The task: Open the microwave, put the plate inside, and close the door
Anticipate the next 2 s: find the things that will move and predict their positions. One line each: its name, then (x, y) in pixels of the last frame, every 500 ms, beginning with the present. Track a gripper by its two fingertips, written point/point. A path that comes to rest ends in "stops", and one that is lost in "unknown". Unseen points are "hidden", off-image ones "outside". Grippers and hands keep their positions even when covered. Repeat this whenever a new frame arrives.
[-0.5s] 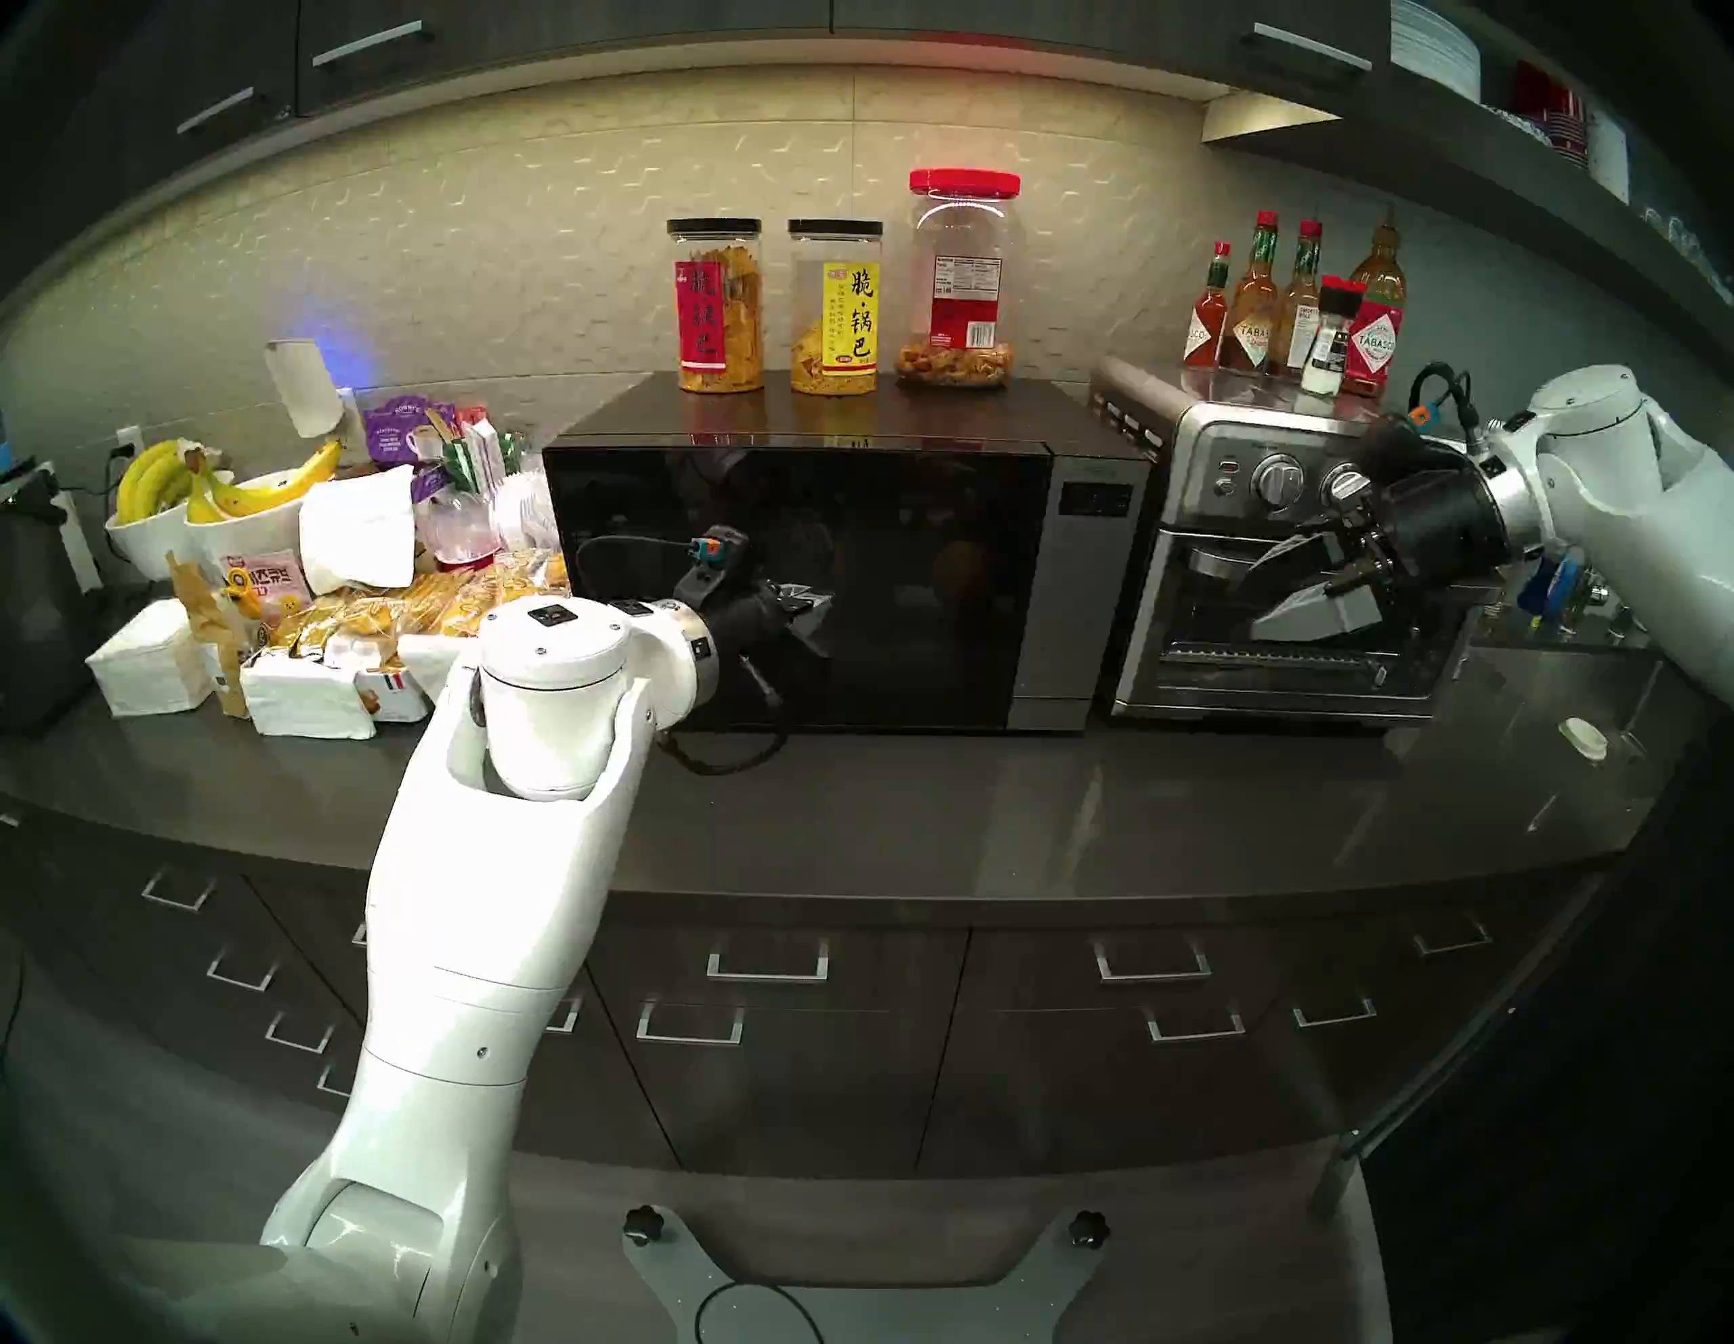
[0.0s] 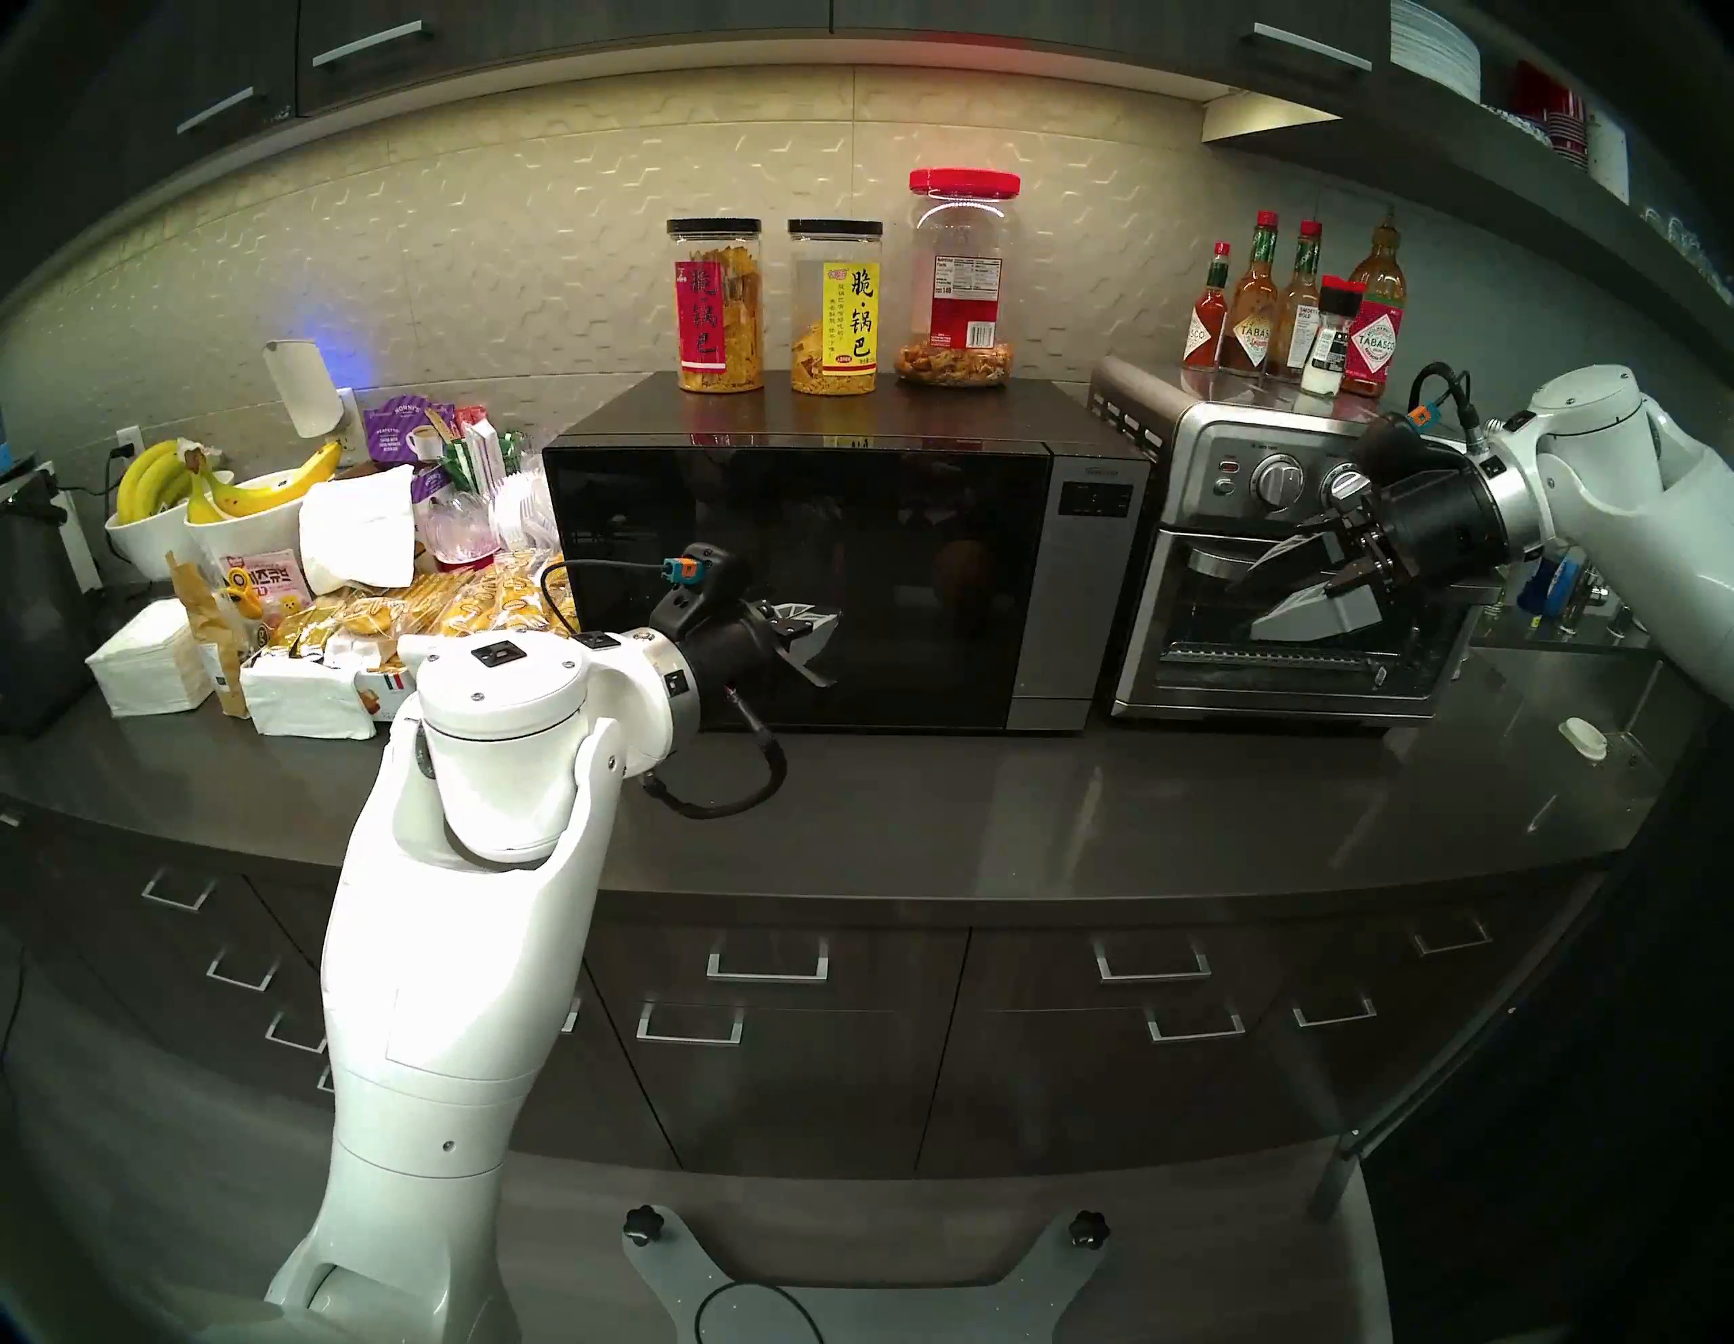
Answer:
robot's left gripper: (834, 616)/(837, 617) (782, 658)/(785, 659) (726, 719)/(738, 726) (640, 733)/(720, 781) (624, 751)/(704, 801)

